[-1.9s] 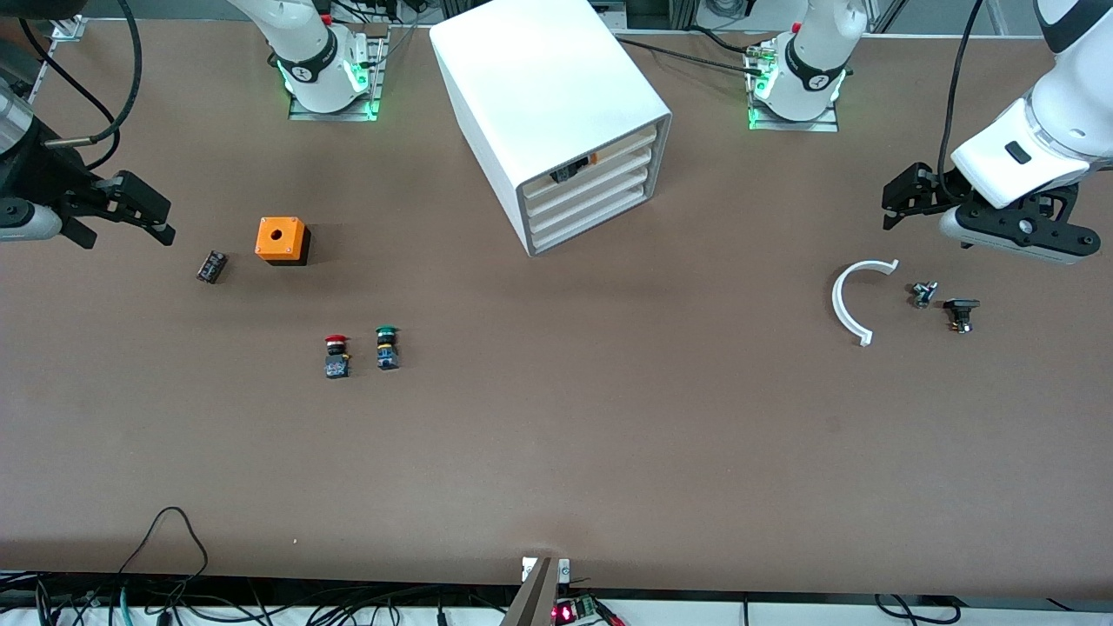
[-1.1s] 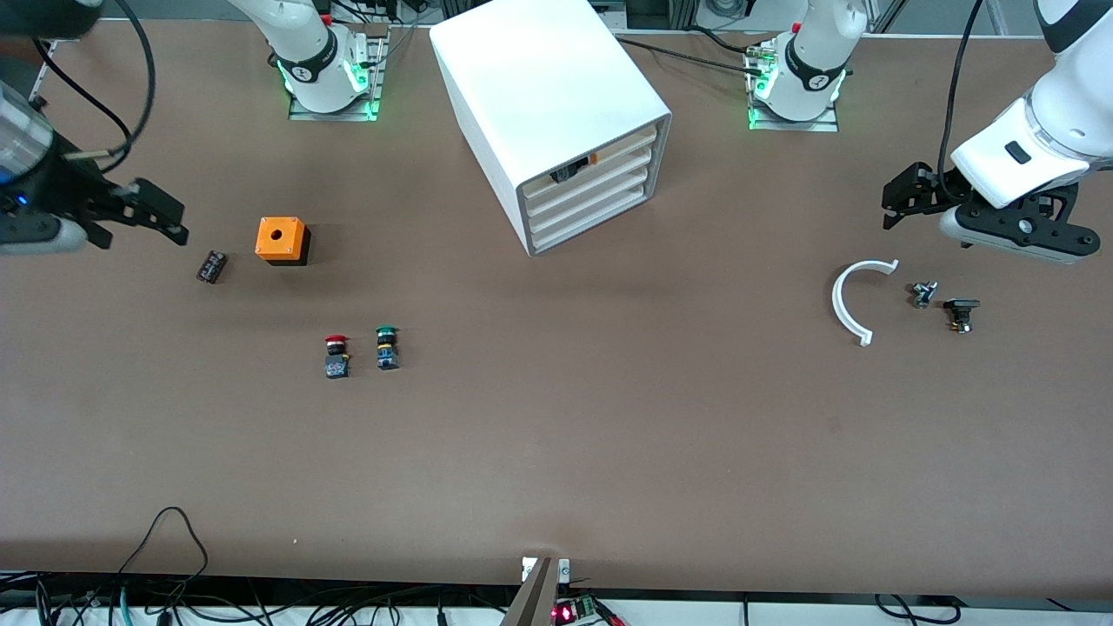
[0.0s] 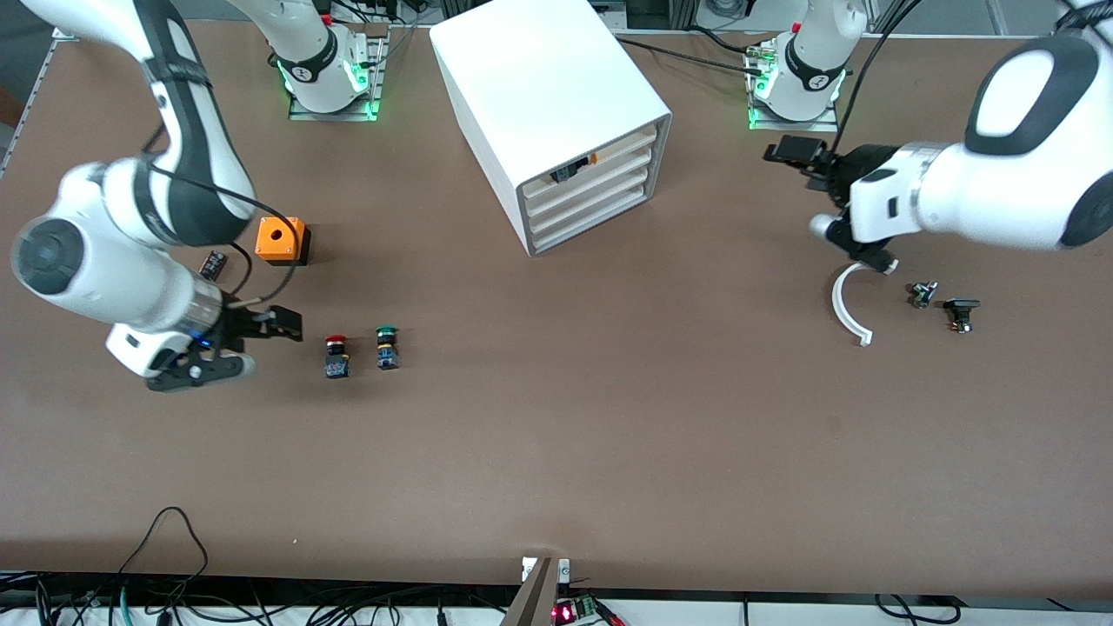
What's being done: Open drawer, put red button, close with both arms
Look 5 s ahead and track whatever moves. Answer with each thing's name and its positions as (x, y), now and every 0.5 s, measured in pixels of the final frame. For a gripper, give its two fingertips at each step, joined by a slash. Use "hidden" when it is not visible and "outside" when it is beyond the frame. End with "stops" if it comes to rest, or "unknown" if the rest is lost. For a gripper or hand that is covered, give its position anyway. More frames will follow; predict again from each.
red push button: (336, 356) (336, 356) (336, 356) (336, 356) (336, 356) (336, 356) (338, 353) (344, 345) (392, 332) (446, 318) (498, 307)
white drawer: (553, 127) (553, 127) (553, 127) (553, 127) (553, 127) (553, 127) (553, 127) (553, 127) (578, 162) (605, 201) (623, 226)
robot's left gripper: (767, 152)/(806, 180) (707, 169)/(721, 200) (649, 171)/(652, 191) (642, 169)/(644, 189) (631, 164)/(633, 182) (623, 162)/(626, 180) (619, 167)/(620, 175) (619, 169)/(620, 174) (655, 205)/(656, 211) (685, 254)/(686, 260) (703, 244)/(705, 267)
robot's right gripper: (243, 347)/(296, 336) (287, 365)/(335, 354) (303, 368)/(348, 356) (312, 365)/(353, 354) (324, 363)/(347, 357) (325, 365)/(345, 360) (324, 358)/(345, 355) (333, 346)/(357, 346) (372, 336)/(396, 342) (431, 318)/(454, 329) (491, 300)/(511, 316)

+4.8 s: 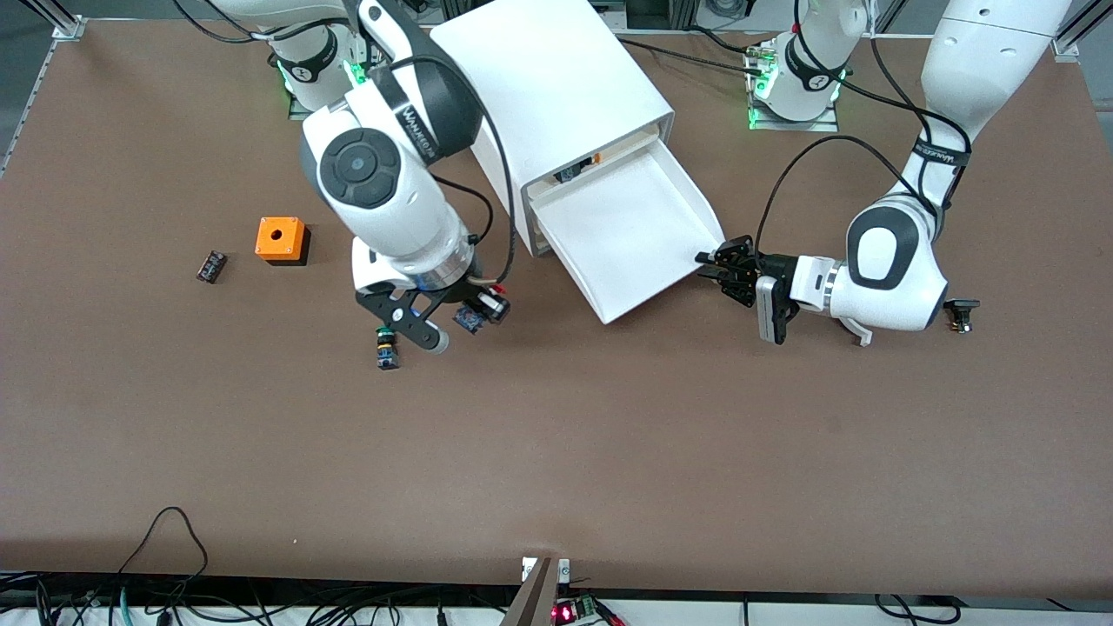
red push button: (480, 309) (531, 302) (582, 295) (616, 287) (628, 282) (631, 286) (631, 287) (631, 287) (631, 287) (617, 265) (602, 243)
white drawer: (623, 226) (623, 227) (624, 228) (624, 228) (624, 228) (624, 228) (624, 228) (624, 228) (624, 228) (609, 206) (593, 184)
robot's left gripper: (697, 257)/(699, 269) (743, 225)/(745, 264) (791, 199)/(809, 234) (800, 181)/(857, 202) (815, 234)/(884, 245) (814, 247)/(883, 252) (778, 272)/(841, 264) (729, 330)/(782, 314) (669, 337)/(713, 317) (646, 317)/(687, 295) (628, 291)/(669, 271)
robot's right gripper: (471, 303)/(493, 318) (530, 296)/(548, 313) (580, 290)/(594, 308) (614, 285)/(627, 302) (626, 278)/(638, 295) (620, 276)/(642, 305) (595, 294)/(622, 333) (494, 315)/(535, 350) (348, 345)/(397, 362) (248, 325)/(300, 324) (170, 288)/(230, 280)

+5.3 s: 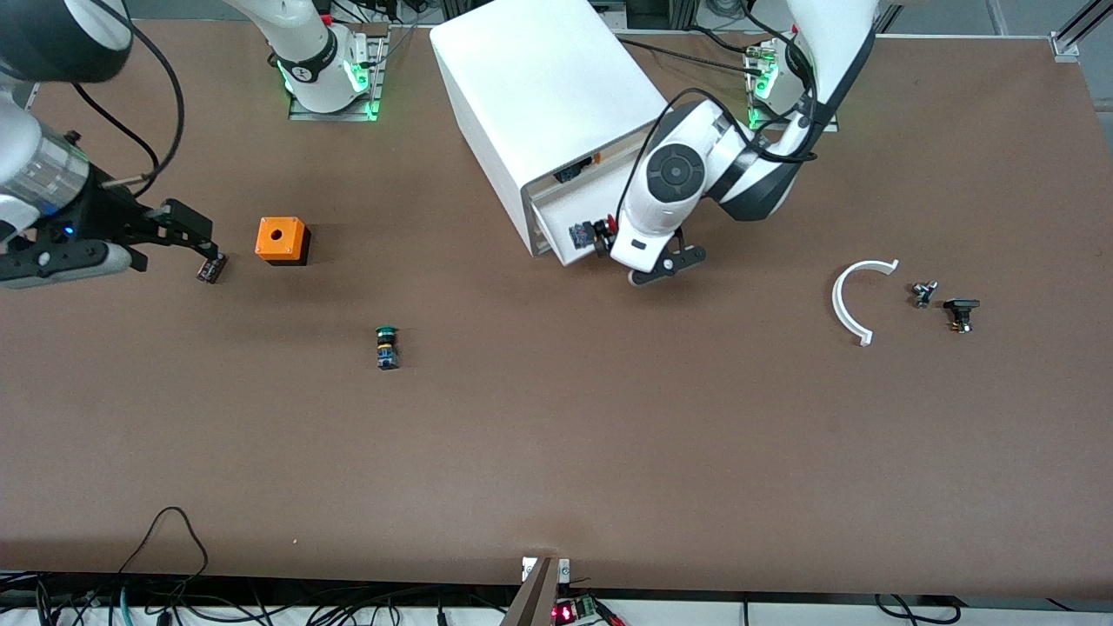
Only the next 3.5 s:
red push button: (593, 230) (581, 215) (570, 199) (563, 191) stops
white drawer: (584, 170) (572, 153) (560, 136) (553, 127) stops
robot's left gripper: (611, 252)/(654, 235) (588, 213)/(631, 196) (581, 201)/(623, 185) (616, 207)/(664, 194) (715, 236)/(776, 237) (837, 255)/(906, 272) (885, 261)/(953, 273) (891, 226)/(960, 237)
robot's right gripper: (148, 267)/(213, 257) (109, 250)/(180, 240) (84, 256)/(158, 247) (76, 260)/(152, 252) stops

